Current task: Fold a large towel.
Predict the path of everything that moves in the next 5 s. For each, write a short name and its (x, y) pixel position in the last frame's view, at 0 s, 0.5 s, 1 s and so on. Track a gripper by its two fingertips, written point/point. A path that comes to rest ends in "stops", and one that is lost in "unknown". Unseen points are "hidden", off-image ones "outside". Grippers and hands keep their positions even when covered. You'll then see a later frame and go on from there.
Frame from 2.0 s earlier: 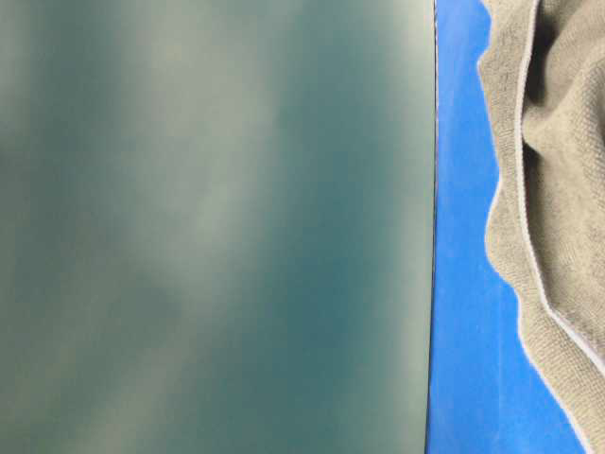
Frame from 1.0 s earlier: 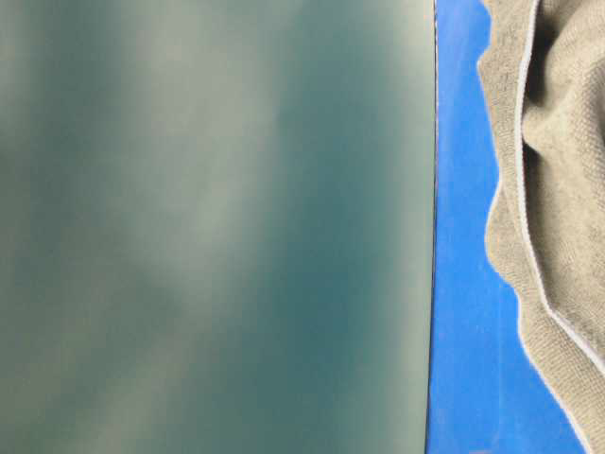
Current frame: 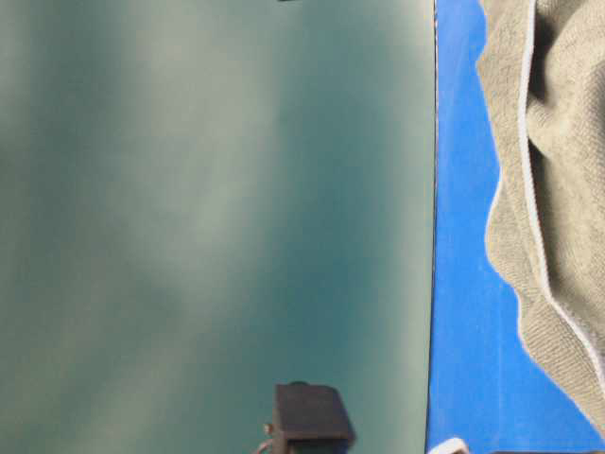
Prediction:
large grey-beige towel: (560, 199) (417, 194) (275, 189) (264, 182) (263, 210) (284, 228) (316, 227) (351, 227) (424, 225) (516, 223) (546, 225)

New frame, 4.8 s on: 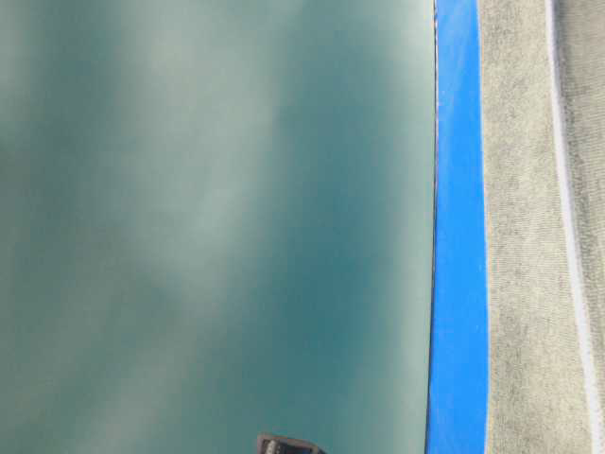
large grey-beige towel: (546, 225) (546, 225) (546, 225) (546, 225) (545, 225) (492, 227) (424, 230) (314, 278) (317, 98) (349, 53) (450, 96)
right gripper: outside outside outside outside outside outside outside (168, 63)/(174, 56) (168, 194)/(174, 190) (178, 114)/(184, 110) (253, 174)/(261, 168)

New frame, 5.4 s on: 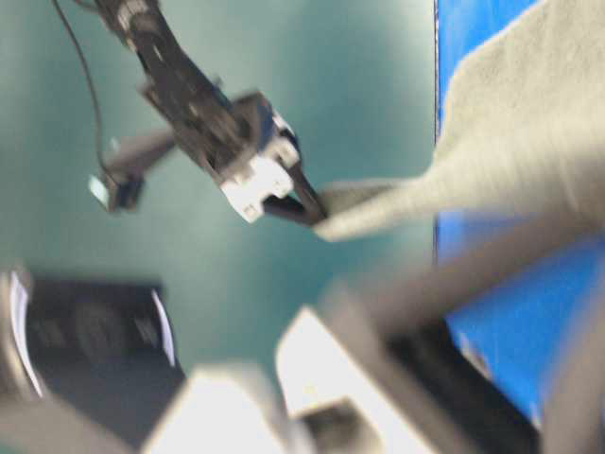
large grey-beige towel: (534, 132) (527, 174) (532, 186) (534, 194) (534, 194) (534, 194) (530, 195) (504, 199) (471, 201) (510, 205) (558, 208)
left gripper: (591, 219)/(603, 241) outside outside outside (308, 336)/(317, 343) (436, 296)/(441, 303) (455, 287)/(458, 299) (393, 293)/(396, 307) (344, 321)/(349, 336) (452, 386)/(461, 406) outside
right gripper: (317, 225)/(324, 218) (345, 242)/(352, 235) (313, 195)/(321, 188) (263, 113)/(270, 107) (341, 88)/(348, 81) (441, 120)/(446, 112) (457, 128)/(461, 118) (399, 123)/(403, 114) (340, 96)/(344, 87) (435, 48)/(440, 37) (573, 31)/(580, 21)

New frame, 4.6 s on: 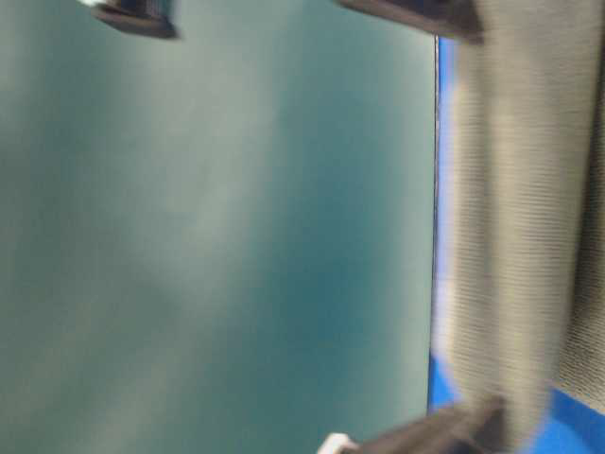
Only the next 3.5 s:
large grey-beige towel: (529, 208) (564, 208) stops
right gripper: (476, 43)/(482, 32) (595, 28)/(603, 19) outside outside outside outside outside outside

